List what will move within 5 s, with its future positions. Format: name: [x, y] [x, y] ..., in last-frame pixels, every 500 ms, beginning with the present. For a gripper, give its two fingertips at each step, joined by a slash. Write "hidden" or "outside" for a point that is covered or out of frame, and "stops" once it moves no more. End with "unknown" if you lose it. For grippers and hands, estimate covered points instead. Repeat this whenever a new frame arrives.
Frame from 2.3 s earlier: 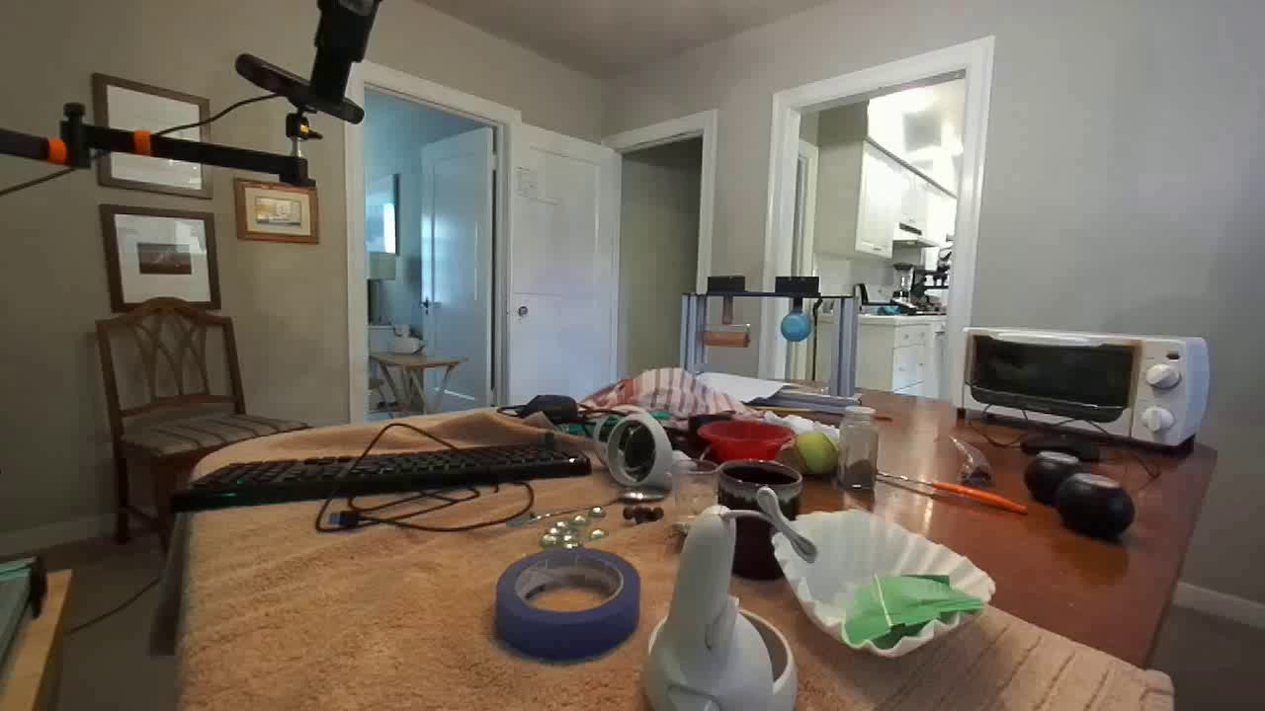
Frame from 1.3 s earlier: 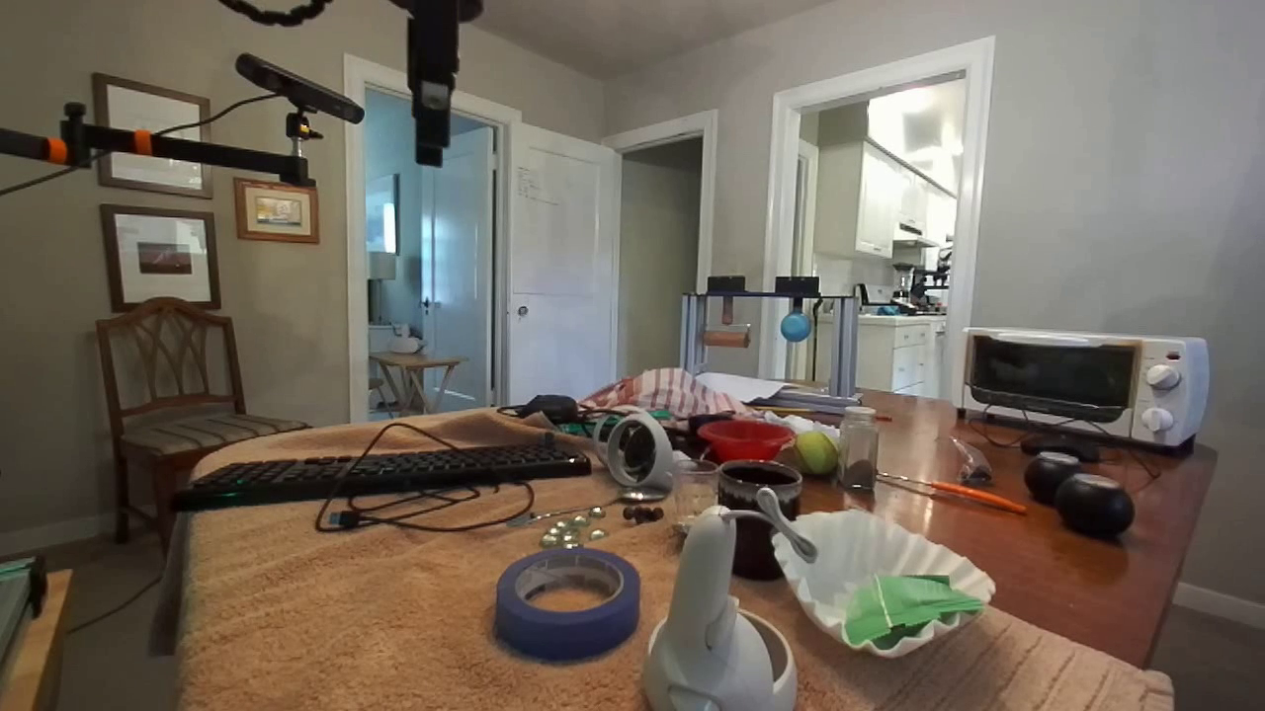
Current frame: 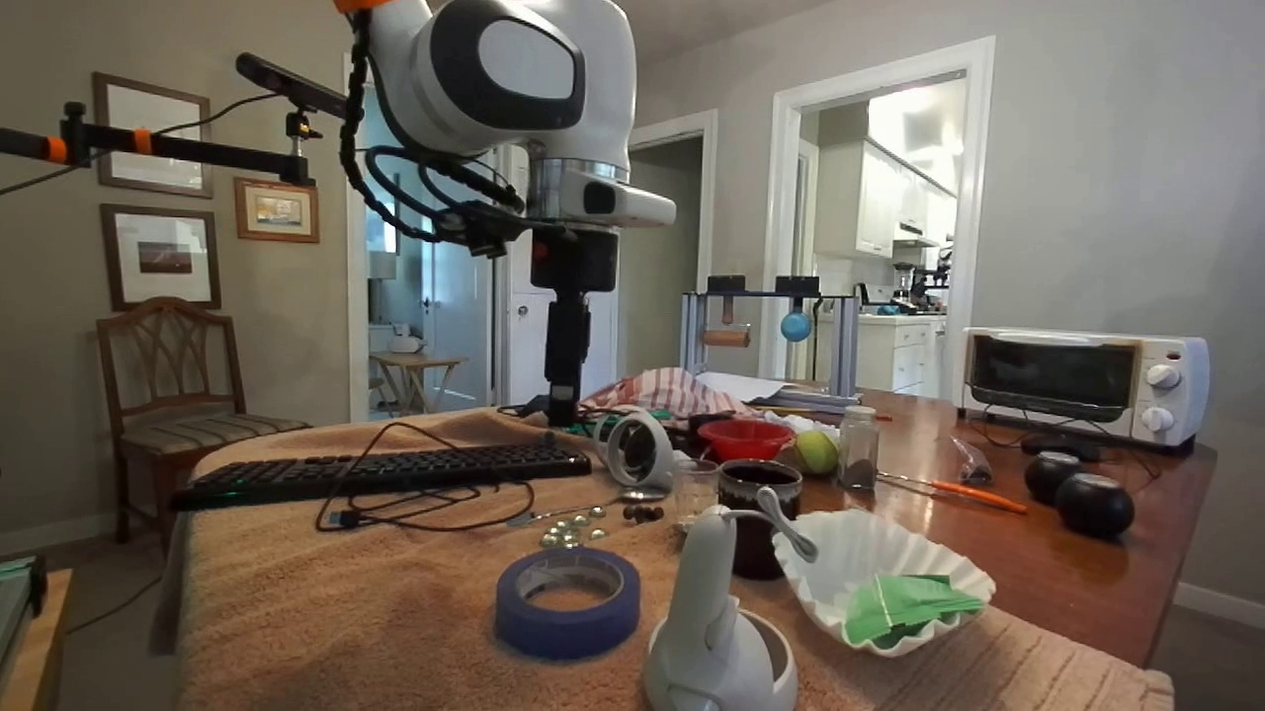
gripper: [562, 426]/[568, 403] [574, 427]/[577, 401] [582, 476]/[584, 445] [603, 527]/[604, 492] [609, 541]/[608, 512] [613, 543]/[613, 516] [617, 535]/[618, 510] [602, 532]/[605, 512] [590, 527]/[594, 512] [590, 531]/[595, 518] [596, 539]/[601, 526]

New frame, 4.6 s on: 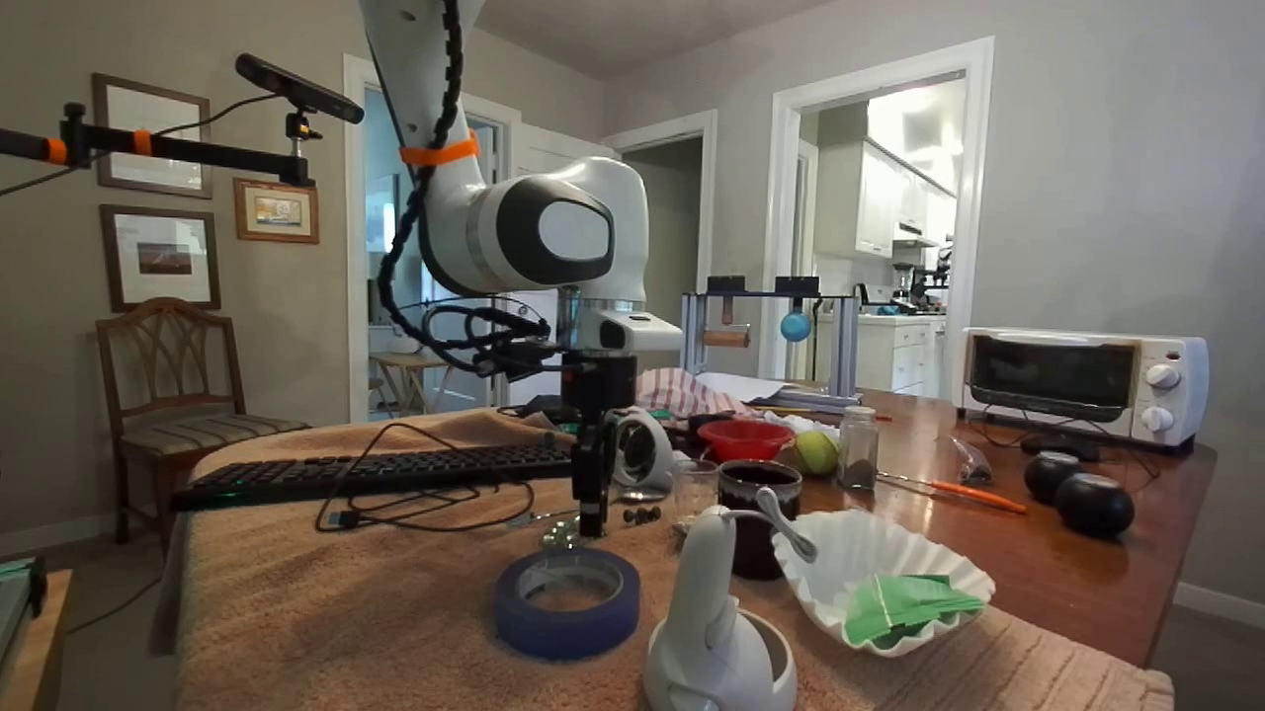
clear glass bead: hidden hidden hidden hidden hidden [693, 441] [704, 449] [695, 492] [688, 521] stops
gripper: [591, 533]/[596, 520] [597, 541]/[602, 529] [601, 541]/[603, 533] [602, 537]/[605, 529] [636, 475]/[636, 468] [691, 432]/[687, 426] [706, 444]/[700, 435] [700, 453]/[685, 430] [635, 409]/[626, 395] [608, 415]/[579, 391] [596, 436]/[560, 409]

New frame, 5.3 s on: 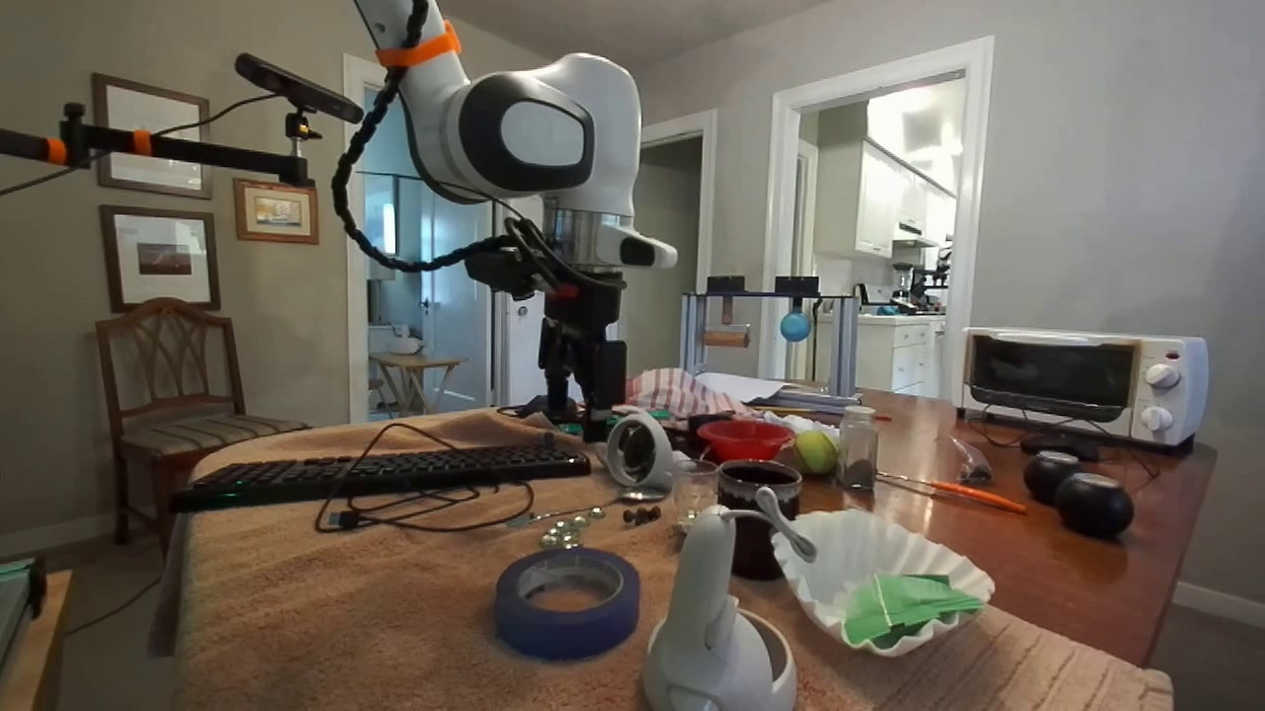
clear glass bead: [597, 511] [597, 511] [597, 511] [597, 511] [597, 511] [603, 507] [614, 496] [626, 485] [662, 456] [694, 453] [698, 456]
gripper: [593, 440]/[558, 413] [601, 471]/[570, 447] [607, 492]/[589, 477] [614, 508]/[595, 495] [610, 516]/[593, 506] [606, 519]/[590, 509] [603, 519]/[593, 513] [621, 498]/[611, 492] [669, 459]/[660, 454] [703, 450]/[694, 444] [707, 456]/[697, 450]

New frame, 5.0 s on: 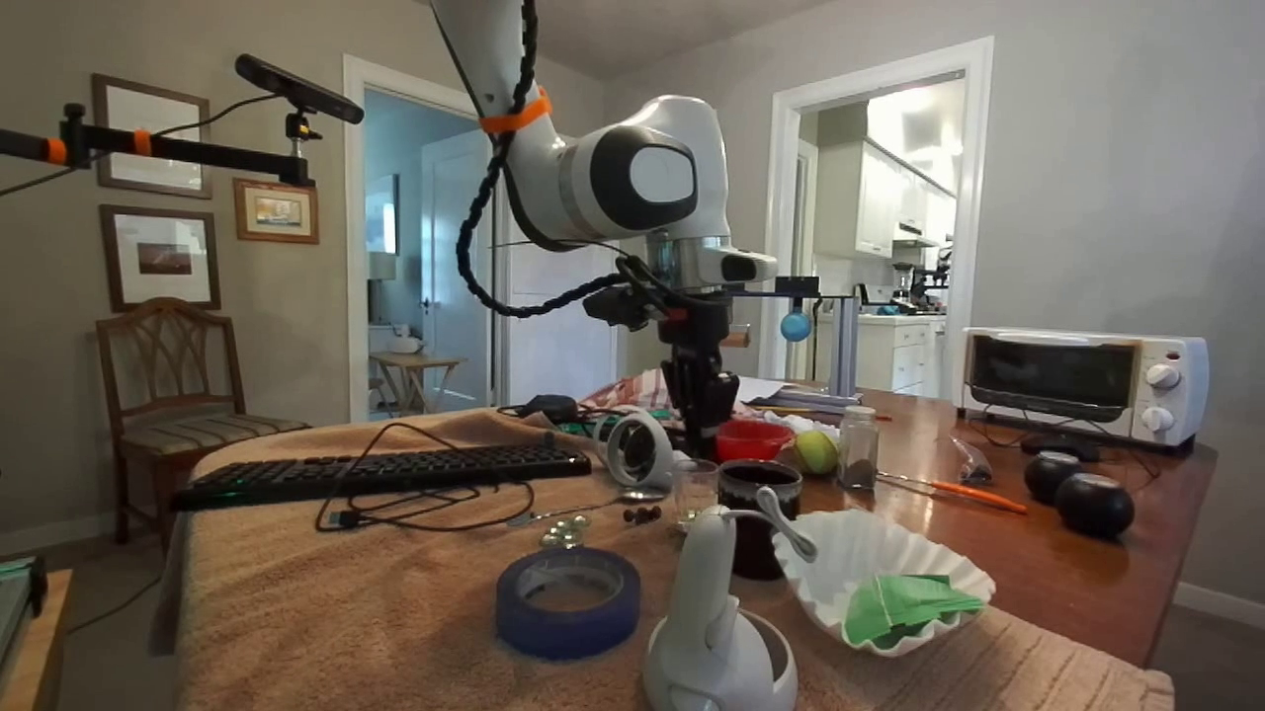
clear glass bead: [698, 456] [690, 515] stops
gripper: [707, 456]/[697, 450] [694, 461]/[664, 444] [630, 470]/[588, 447] [583, 481]/[556, 465] [581, 491]/[551, 473] [583, 507]/[560, 491] [592, 515]/[573, 502] [593, 520]/[576, 508] stops

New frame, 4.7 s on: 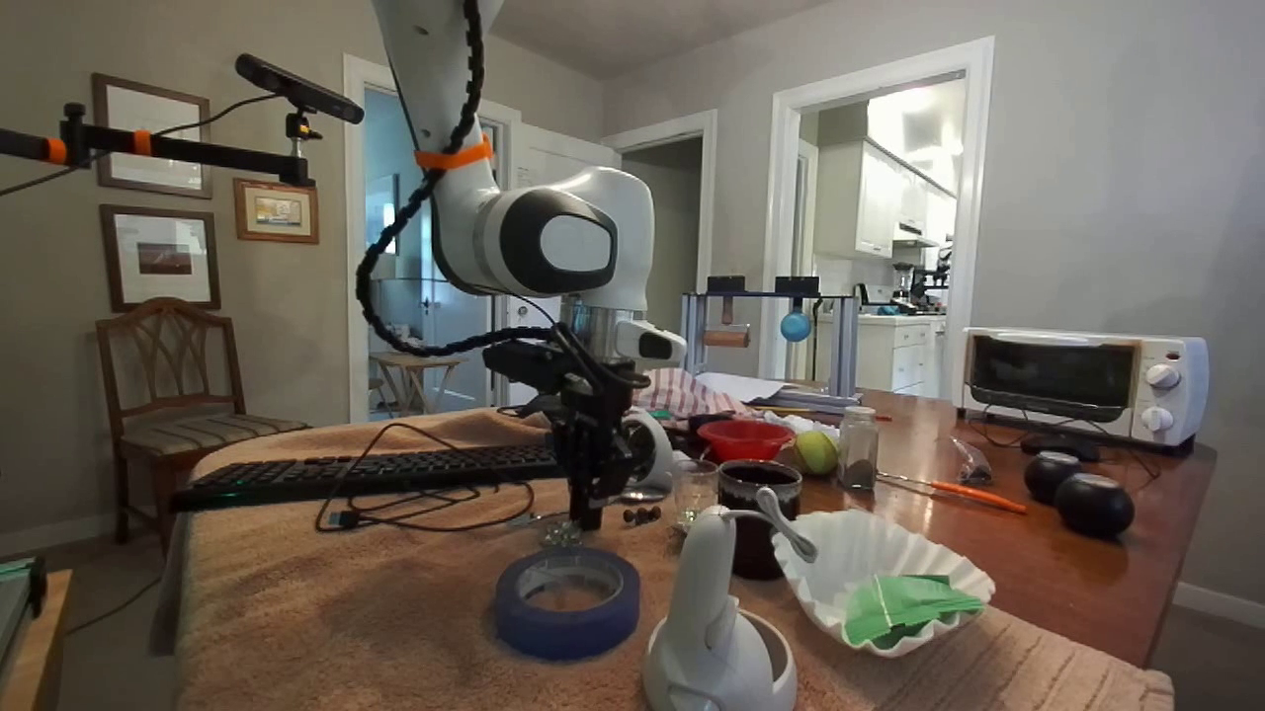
clear glass bead: [583, 525] [609, 496] [619, 504] stops
gripper: [589, 526]/[579, 519] [612, 498]/[602, 492] [666, 447]/[657, 441] [686, 440]/[678, 434] [662, 449]/[654, 444] [644, 449]/[636, 444] [646, 444]/[616, 426] [629, 456]/[601, 433] [626, 469]/[609, 454] [626, 492]/[612, 479] [625, 508]/[613, 496]

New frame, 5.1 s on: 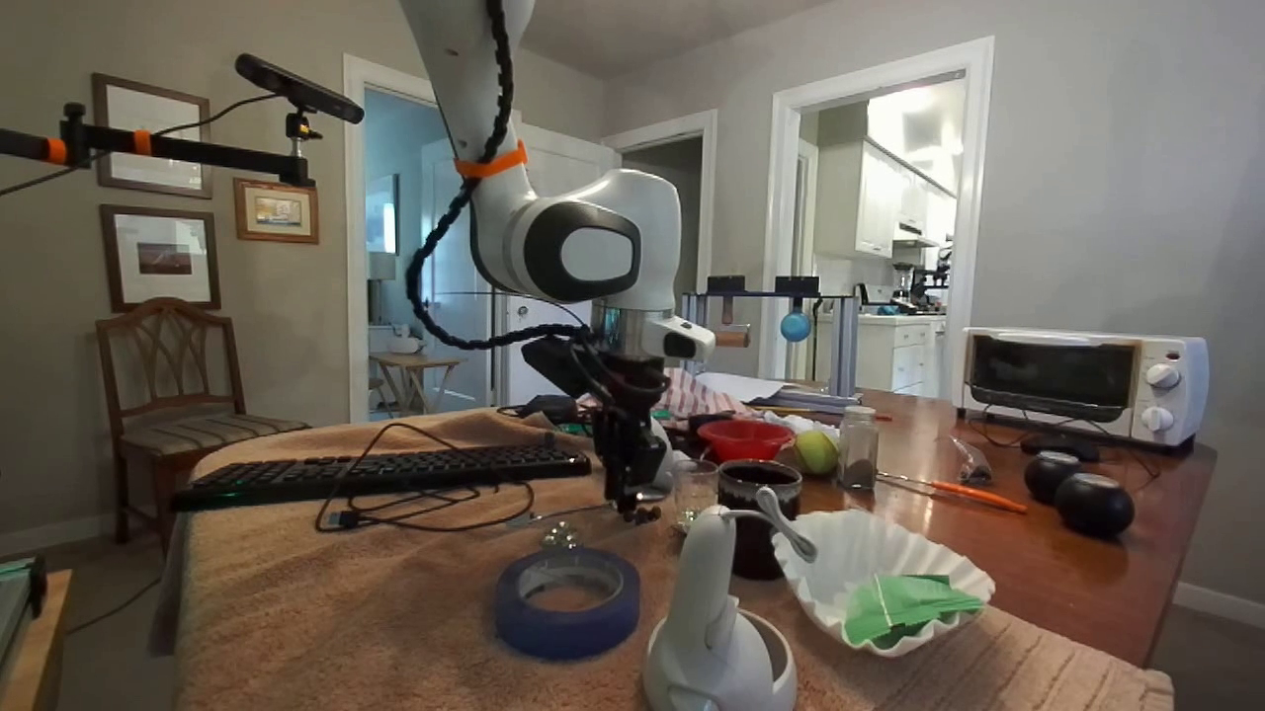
clear glass bead: [619, 504] [619, 504] [619, 504] hidden hidden hidden [657, 475] [680, 441] [688, 443] [693, 499] [694, 513]
gripper: [626, 509]/[613, 497] [626, 509]/[614, 498] [627, 508]/[617, 498] [634, 514]/[622, 504] [639, 517]/[628, 508] [640, 516]/[630, 508] [662, 473]/[652, 467] [681, 442]/[671, 436] [690, 441]/[680, 435] [701, 445]/[672, 429] [666, 462]/[623, 439]

